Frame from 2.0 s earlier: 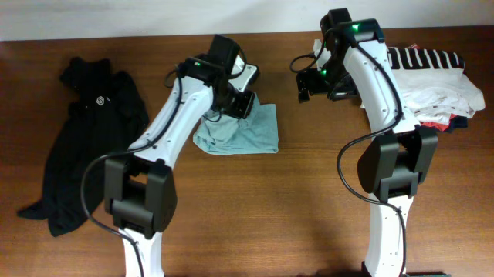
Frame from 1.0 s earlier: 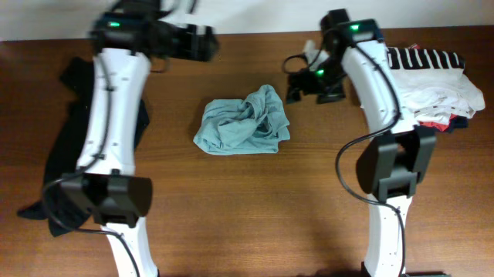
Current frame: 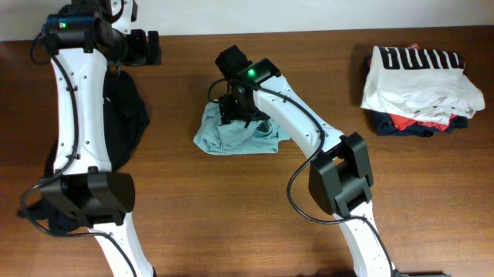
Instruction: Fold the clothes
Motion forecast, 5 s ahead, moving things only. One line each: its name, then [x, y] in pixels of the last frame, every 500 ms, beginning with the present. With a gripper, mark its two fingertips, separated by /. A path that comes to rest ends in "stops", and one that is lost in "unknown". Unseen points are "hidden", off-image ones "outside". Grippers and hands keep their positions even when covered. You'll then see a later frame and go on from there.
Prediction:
light blue garment: [243, 127] [242, 128] [242, 129] [242, 130] [245, 128] [251, 125] [253, 125] stops
robot's right gripper: [227, 118]/[254, 116] [256, 137]/[257, 137] [265, 139]/[268, 139] [245, 126]/[263, 123] [260, 132]/[264, 132] [276, 122]/[292, 121] [266, 101]/[290, 93] [264, 102]/[282, 89] [262, 109]/[277, 96] [263, 103]/[271, 96] [272, 96]/[272, 96]

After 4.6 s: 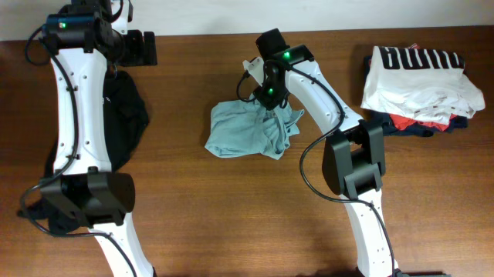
light blue garment: [253, 125] [256, 123] [259, 120] [260, 119] [258, 119] [255, 118] [285, 85] [361, 36] [394, 37] [427, 38] [424, 63]
robot's right gripper: [266, 102]/[270, 98] [278, 93]/[278, 93] [293, 99]/[319, 100] [283, 111]/[307, 116] [279, 122]/[295, 126] [279, 121]/[280, 121] [306, 72]/[307, 72] [377, 27]/[378, 27] [444, 19]/[445, 20] [445, 26]/[446, 27] [428, 74]/[428, 75]

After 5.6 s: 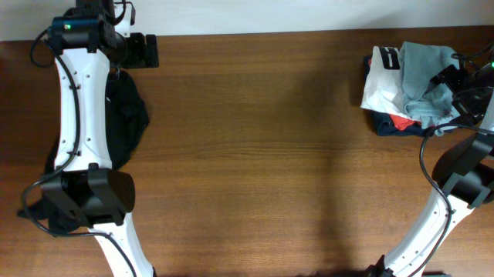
robot's right gripper: [427, 93]/[451, 121] [437, 79]/[458, 94] [432, 74]/[432, 75] [426, 75]/[427, 76] [435, 16]/[463, 22] [304, 31]/[342, 26] [257, 62]/[295, 49] [285, 31]/[332, 16] [348, 9]/outside [364, 105]/[409, 102] [348, 160]/[386, 159]

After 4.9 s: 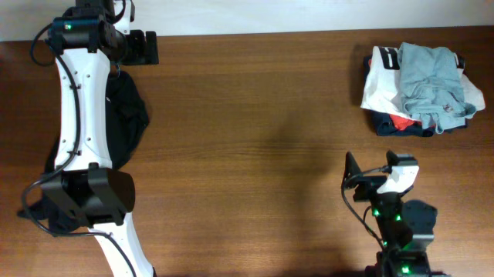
robot's left gripper: [114, 56]/[154, 53] [114, 56]/[154, 53] [114, 56]/[154, 53] [114, 56]/[154, 53] [114, 56]/[154, 53] [117, 46]/[157, 43] outside [103, 51]/[153, 56] [122, 137]/[167, 142] [128, 163]/[171, 166] [127, 172]/[169, 174]
robot's right gripper: [349, 154]/[388, 153] [342, 171]/[378, 170] [346, 169]/[384, 166] stops

